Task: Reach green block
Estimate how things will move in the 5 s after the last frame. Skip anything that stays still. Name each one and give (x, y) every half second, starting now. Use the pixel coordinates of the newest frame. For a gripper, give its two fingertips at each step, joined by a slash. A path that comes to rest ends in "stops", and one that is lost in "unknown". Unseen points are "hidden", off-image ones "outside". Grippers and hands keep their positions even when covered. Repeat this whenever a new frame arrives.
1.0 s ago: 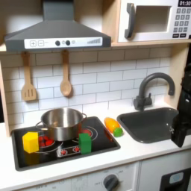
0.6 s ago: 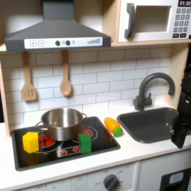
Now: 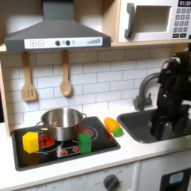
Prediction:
gripper: (155, 137)/(172, 132) (131, 130)/(147, 125) (116, 123)/(132, 119) (97, 121)/(113, 117) (85, 120)/(101, 117) (79, 122)/(95, 119) (77, 129)/(93, 125) (75, 134)/(91, 131) (75, 139)/(90, 135) (74, 144)/(90, 140) (75, 149)/(90, 145)

